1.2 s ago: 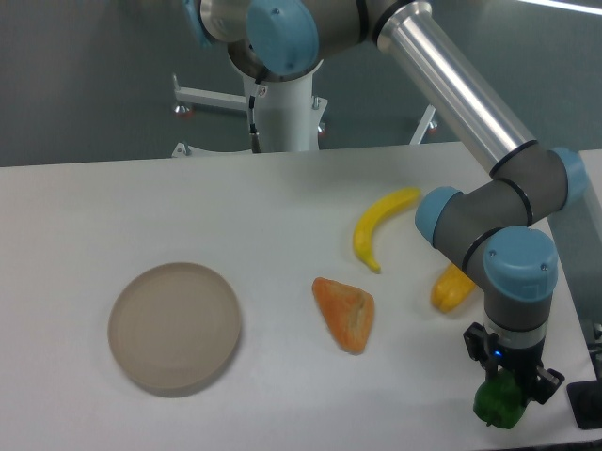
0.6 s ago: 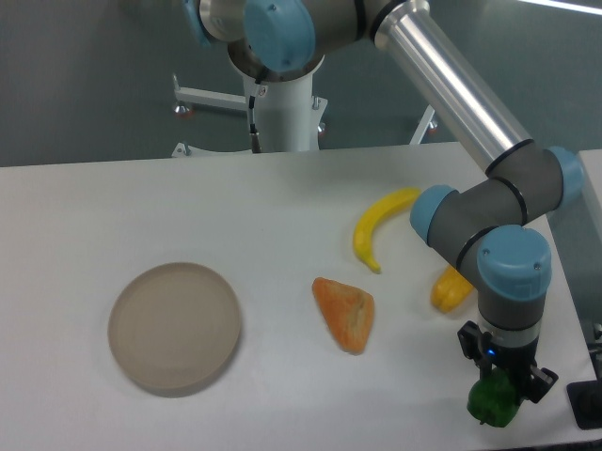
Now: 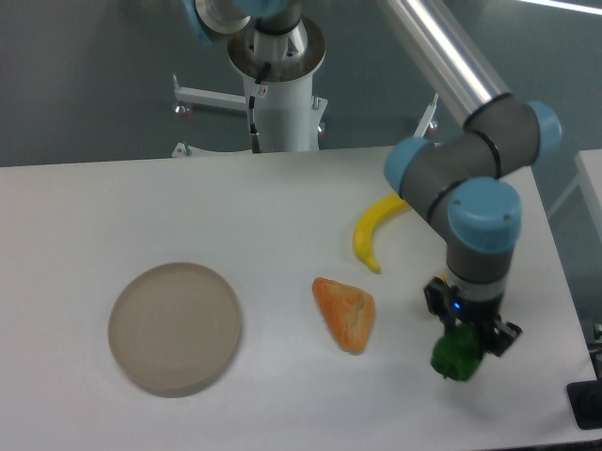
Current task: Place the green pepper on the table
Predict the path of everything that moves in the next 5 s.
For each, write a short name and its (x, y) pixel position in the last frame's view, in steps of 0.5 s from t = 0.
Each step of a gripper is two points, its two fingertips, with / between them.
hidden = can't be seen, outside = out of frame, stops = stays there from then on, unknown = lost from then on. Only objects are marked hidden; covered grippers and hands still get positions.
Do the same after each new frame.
green pepper: (457, 352) (386, 327) (339, 345) (317, 369) (313, 373) stops
gripper: (478, 353)/(457, 338) (403, 303)/(381, 292) (352, 335)/(328, 328) (331, 373)/(308, 364) (337, 372)/(315, 362) (326, 372)/(304, 362) (325, 373)/(304, 363) (329, 376)/(300, 361) (339, 377)/(293, 355) (378, 358)/(330, 334) (450, 319)/(402, 292)

